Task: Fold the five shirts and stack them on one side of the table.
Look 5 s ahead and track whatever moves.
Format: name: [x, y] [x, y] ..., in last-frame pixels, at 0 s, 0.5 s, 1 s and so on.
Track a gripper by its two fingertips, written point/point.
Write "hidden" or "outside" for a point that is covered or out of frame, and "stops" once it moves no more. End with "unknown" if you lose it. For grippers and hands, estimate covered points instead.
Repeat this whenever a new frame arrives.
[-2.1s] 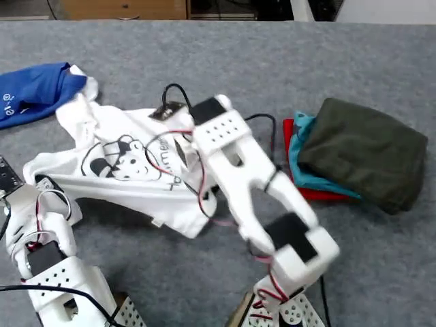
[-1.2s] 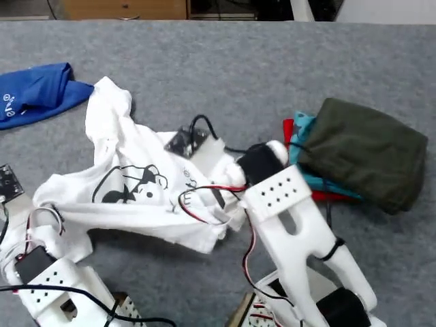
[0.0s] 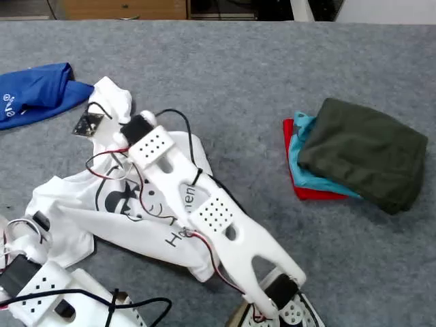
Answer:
white printed T-shirt: [134, 194] [143, 191] [162, 179] [180, 168] [199, 157] [191, 156] [191, 156] [191, 155] [193, 146] [187, 144] [178, 178]
left gripper: [46, 219]/[41, 223] [48, 221]/[42, 225] [83, 211]/[70, 213] [118, 201]/[98, 202] [153, 191]/[125, 191] [196, 243]/[172, 227] [203, 245]/[185, 235] [199, 234]/[193, 232] [136, 202]/[131, 200] [79, 166]/[74, 168] [67, 154]/[62, 157]
right gripper: [123, 154]/[129, 150] [162, 142]/[168, 138] [188, 133]/[194, 130] [214, 124]/[220, 122] [240, 114]/[246, 114] [244, 114]/[250, 114] [244, 114]/[250, 114] [244, 114]/[250, 114] [243, 116]/[249, 115] [230, 138]/[236, 136] [235, 201]/[241, 198]

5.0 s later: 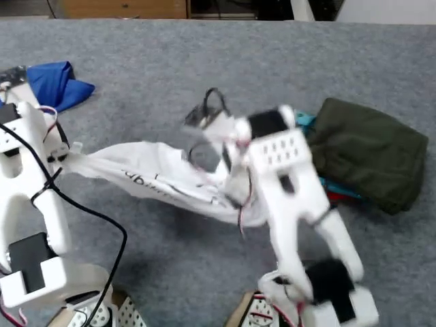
white printed T-shirt: [178, 178] [152, 187] [150, 190] [151, 192] [153, 193] [158, 186] [169, 186] [172, 189] [170, 187] [174, 183] [171, 185]
left gripper: [67, 154]/[62, 157] [41, 129]/[36, 132] [33, 157]/[28, 161] [32, 191]/[27, 194] [41, 207]/[35, 209] [53, 205]/[47, 207] [73, 187]/[68, 189] [80, 155]/[74, 158] [82, 138]/[54, 146] [125, 184]/[95, 183] [101, 201]/[73, 199]
right gripper: [235, 201]/[241, 198] [221, 224]/[236, 212] [170, 179]/[193, 166] [136, 154]/[155, 144] [144, 149]/[154, 143] [170, 129]/[176, 126] [199, 131]/[204, 128] [210, 150]/[215, 147] [215, 132]/[221, 129] [230, 117]/[236, 115] [229, 124]/[240, 120]

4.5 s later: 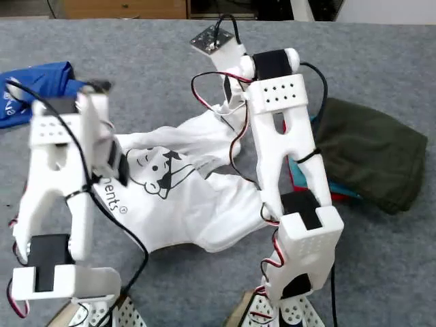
white printed T-shirt: [174, 183] [171, 185] [168, 188] [165, 190] [165, 190] [165, 191] [133, 210] [120, 212] [112, 213] stops
left gripper: [125, 184]/[95, 183] [101, 201]/[73, 199] [76, 218]/[50, 215] [52, 235]/[27, 232] [110, 181]/[86, 181] [114, 214]/[99, 211] [60, 253]/[45, 251] [40, 238]/[30, 239] [29, 228]/[21, 232] stops
right gripper: [230, 117]/[236, 115] [229, 124]/[240, 120] [228, 130]/[244, 125] [228, 136]/[248, 129] [223, 136]/[244, 129] [226, 136]/[247, 129] [226, 136]/[247, 129] [190, 128]/[210, 120] [167, 126]/[183, 119] [162, 133]/[171, 129] [168, 118]/[173, 115]

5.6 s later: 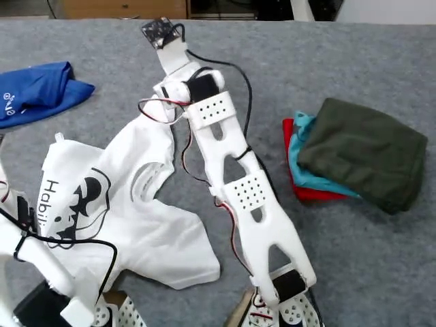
white printed T-shirt: [119, 203] [119, 203] [119, 203] [129, 201] [145, 201] [156, 204] stops
left gripper: [33, 230]/[23, 234] [41, 192]/[20, 204] [38, 169]/[20, 187] [41, 169]/[24, 189] [45, 167]/[29, 189] [57, 164]/[43, 192] [66, 167]/[55, 197] [66, 167]/[56, 196] stops
right gripper: [165, 95]/[172, 93] [151, 123]/[172, 114] [143, 155]/[163, 149] [177, 164]/[192, 159] [225, 184]/[237, 180] [240, 192]/[253, 186] [237, 145]/[257, 140] [230, 136]/[249, 132] [223, 128]/[240, 124] [223, 124]/[237, 122] [226, 122]/[235, 121]

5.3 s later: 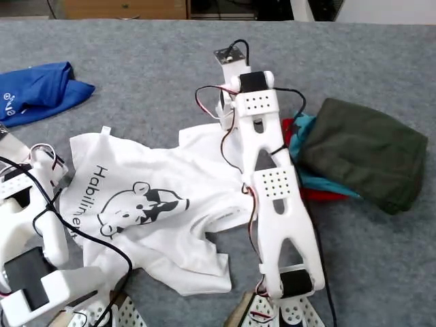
white printed T-shirt: [158, 202] [162, 198] [164, 196] [164, 196] [164, 196] [164, 196] [164, 196] [164, 196] [164, 196] [162, 193] [180, 148]
left gripper: [67, 166]/[57, 195] [66, 150]/[54, 180] [77, 126]/[63, 153] [87, 124]/[71, 143] [90, 129]/[73, 143] [96, 131]/[77, 142] [95, 128]/[78, 140] [97, 133]/[82, 140] [91, 135]/[86, 137] [82, 124]/[77, 126] [57, 85]/[52, 88]
right gripper: [228, 121]/[234, 120] [238, 113]/[244, 112] [245, 109]/[251, 108] [245, 109]/[251, 108] [245, 109]/[251, 108] [245, 109]/[251, 108] [245, 109]/[251, 108] [245, 109]/[251, 108] [245, 109]/[251, 108] [239, 108]/[245, 107] [267, 48]/[276, 48]

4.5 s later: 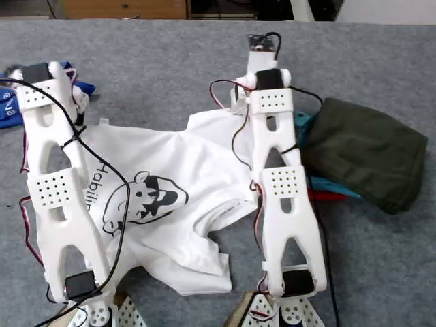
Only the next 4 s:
white printed T-shirt: [162, 193] [180, 148] [198, 121] [211, 164] [196, 186] [185, 162] [179, 144] [184, 161] [170, 164]
left gripper: [82, 124]/[77, 126] [57, 85]/[52, 88] [37, 55]/[32, 57] outside outside outside [2, 159]/[0, 164] [2, 171]/[0, 176] [4, 155]/[0, 159]
right gripper: [239, 108]/[245, 107] [267, 48]/[276, 48] [303, 9]/[316, 10] [352, 52]/[376, 54] [338, 71]/[364, 68] [293, 43]/[315, 34] [267, 22]/[286, 8] [294, 57]/[313, 43] [242, 42]/[255, 28]

